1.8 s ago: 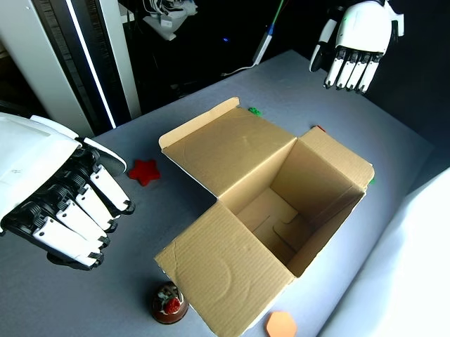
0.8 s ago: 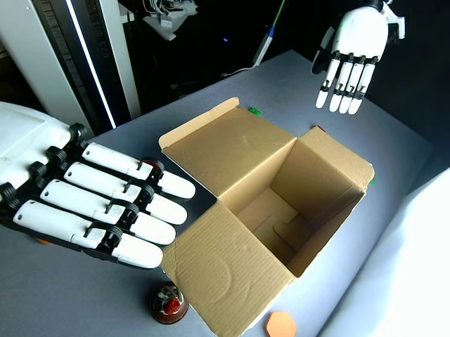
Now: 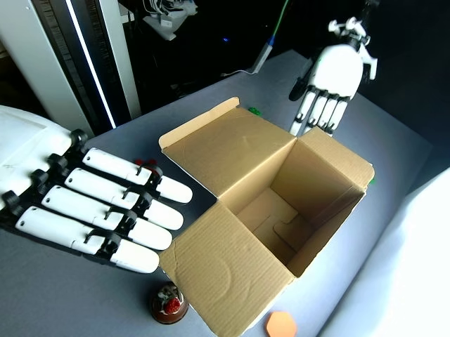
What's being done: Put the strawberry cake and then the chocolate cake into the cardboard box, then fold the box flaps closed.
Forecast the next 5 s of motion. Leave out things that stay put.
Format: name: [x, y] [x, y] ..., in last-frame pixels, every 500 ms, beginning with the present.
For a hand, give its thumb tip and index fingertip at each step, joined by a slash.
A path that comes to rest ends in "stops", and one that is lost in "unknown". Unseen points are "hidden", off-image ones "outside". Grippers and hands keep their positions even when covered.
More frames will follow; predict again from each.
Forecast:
right robot hand: [292, 99]/[292, 136] [294, 119]/[304, 153] [298, 134]/[312, 164] [304, 144]/[315, 170] [310, 149]/[317, 167] [311, 144]/[317, 162] [312, 139]/[318, 156] [316, 134]/[322, 149] [336, 124]/[342, 138] [350, 117]/[352, 130] [353, 117]/[343, 134]

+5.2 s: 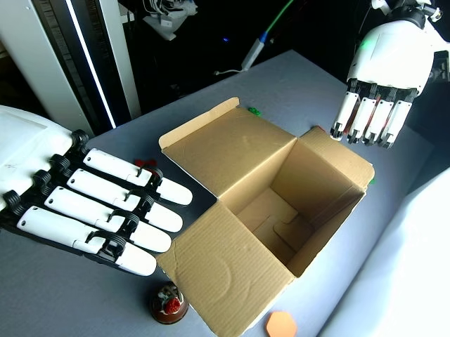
red and cream strawberry cake: [367, 117] [340, 129] [314, 148] [307, 162] [304, 164] [274, 196] [256, 220] [253, 226] [254, 218] stops
left robot hand: [121, 171]/[191, 199] [121, 171]/[191, 198] [121, 171]/[191, 199] [120, 176]/[189, 206] [105, 213]/[175, 264] [109, 231]/[172, 303] [113, 251]/[168, 330] [126, 266]/[184, 336] [153, 268]/[213, 336] [161, 272]/[219, 336] [166, 280]/[199, 321]
right robot hand: [353, 119]/[336, 138] [327, 128]/[301, 148] [300, 145]/[274, 168] [291, 156]/[269, 184] [288, 157]/[266, 185] [281, 141]/[264, 200] [288, 128]/[282, 193] [304, 106]/[307, 164] [308, 86]/[317, 134] [301, 81]/[312, 126] [299, 82]/[311, 126]

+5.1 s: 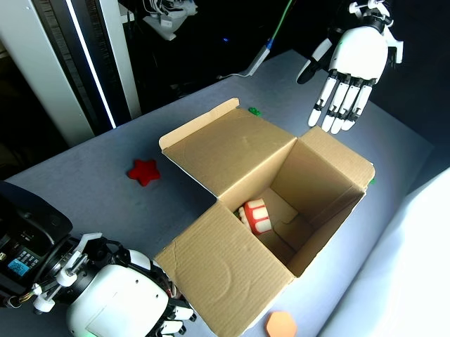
brown chocolate cake: [167, 301] [136, 298] hidden [159, 256] [242, 217] [273, 206] [276, 223] [282, 245] [278, 244] stops
left robot hand: [167, 282]/[193, 317] [140, 279]/[162, 326] [110, 336]/[134, 336] [174, 237]/[233, 277] [255, 181]/[295, 199] [285, 166]/[314, 177] [263, 163]/[326, 179] [229, 149]/[352, 173] [191, 197]/[293, 267] [161, 239]/[223, 329] [136, 245]/[183, 316]
right robot hand: [299, 83]/[311, 126] [295, 88]/[305, 130] [285, 98]/[292, 136] [286, 105]/[295, 141] [285, 107]/[295, 141] [287, 109]/[301, 142] [293, 110]/[313, 139] [299, 111]/[326, 134] [313, 107]/[345, 133] [307, 112]/[332, 146] [294, 123]/[308, 168]

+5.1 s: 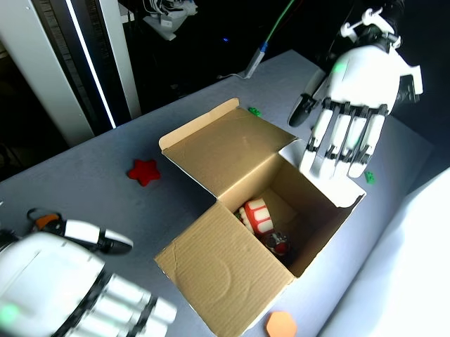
cardboard box: [262, 213] [262, 213] [263, 209] [265, 204] [269, 200] [274, 205] [272, 204] [269, 200] [267, 198] [266, 188] [271, 190]
left robot hand: [131, 246]/[175, 313] [146, 223]/[191, 263] [159, 210]/[212, 265] [172, 198]/[233, 267] [197, 167]/[278, 202] [205, 171]/[278, 204] [204, 170]/[276, 207] [165, 189]/[227, 255] [136, 203]/[193, 287] [130, 207]/[183, 295] [129, 207]/[182, 296]
right robot hand: [292, 125]/[303, 173] [289, 134]/[298, 183] [304, 130]/[322, 177] [319, 125]/[346, 172] [331, 107]/[362, 148] [309, 98]/[328, 138] [286, 97]/[294, 136] [262, 96]/[264, 125] [242, 98]/[243, 118] [242, 88]/[247, 111] [258, 95]/[267, 129]

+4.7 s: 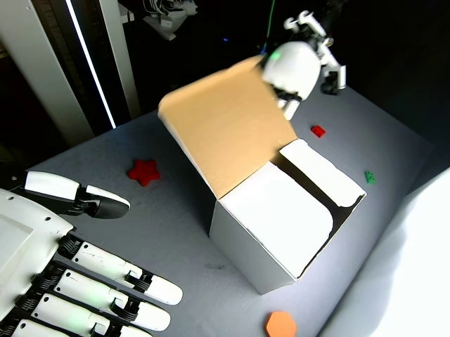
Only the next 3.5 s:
cardboard box: [264, 181] [275, 196] [286, 210] [288, 214] stops
left robot hand: [129, 207]/[181, 297] [130, 207]/[182, 296] [131, 206]/[184, 294] [131, 206]/[185, 294] [131, 206]/[186, 293] [131, 209]/[186, 293] [133, 214]/[142, 272] [127, 230]/[128, 265]
right robot hand: [246, 81]/[253, 107] [266, 104]/[277, 143] [286, 128]/[300, 178] [286, 136]/[303, 188] [291, 115]/[307, 164] [290, 88]/[301, 128] [279, 81]/[290, 112] [291, 82]/[297, 96]

